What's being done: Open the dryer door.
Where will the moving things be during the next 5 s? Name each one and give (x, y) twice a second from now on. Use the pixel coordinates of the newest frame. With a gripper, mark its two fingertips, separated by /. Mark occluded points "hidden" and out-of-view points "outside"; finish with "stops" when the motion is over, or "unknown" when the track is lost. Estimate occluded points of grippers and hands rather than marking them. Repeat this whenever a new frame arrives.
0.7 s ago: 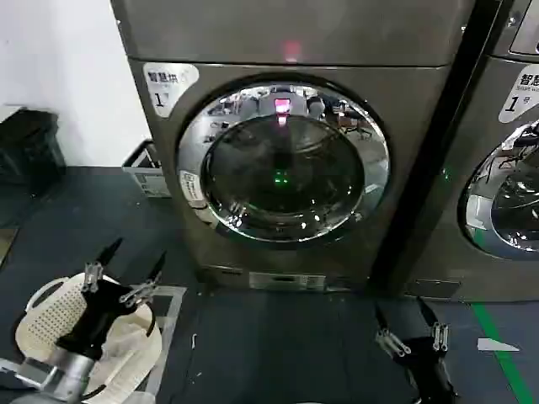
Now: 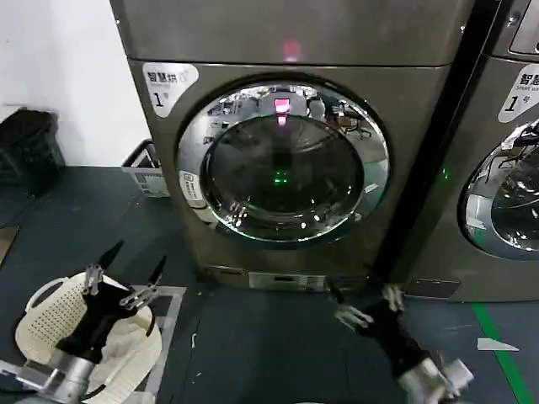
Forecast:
round chrome-rimmed dryer door: (283, 162) (283, 162) (283, 162) (283, 162) (283, 162) (281, 173) (279, 186) (291, 217) (313, 242) (343, 262) (416, 274)
left gripper: (123, 241)/(166, 256) (124, 241)/(166, 257) (126, 247)/(167, 263) (132, 250)/(173, 266) (127, 246)/(168, 263) (109, 224)/(148, 239) (89, 199)/(124, 211) (134, 198)/(164, 217) (221, 216)/(245, 247) (296, 239)/(311, 280) (365, 244)/(388, 286)
right gripper: (327, 280)/(370, 265) (281, 255)/(316, 225) (228, 230)/(260, 198) (196, 211)/(226, 186) (181, 211)/(210, 184) (181, 241)/(205, 206) (184, 279)/(203, 233) (243, 335)/(250, 282) (324, 346)/(329, 296) (484, 328)/(481, 289) outside

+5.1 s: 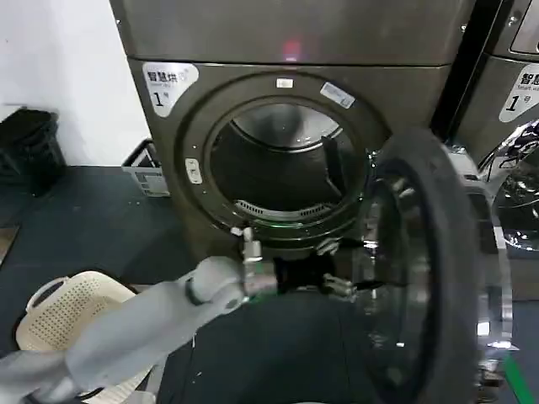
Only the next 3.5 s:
round chrome-rimmed dryer door: (433, 276) (477, 267) (481, 253) (486, 239) (488, 231) stops
left gripper: (378, 244)/(403, 285) (413, 221)/(428, 262) (379, 214)/(395, 255) (345, 207)/(362, 248) (280, 215)/(295, 255) (173, 245)/(178, 285) (93, 270)/(82, 310) (70, 278)/(54, 317)

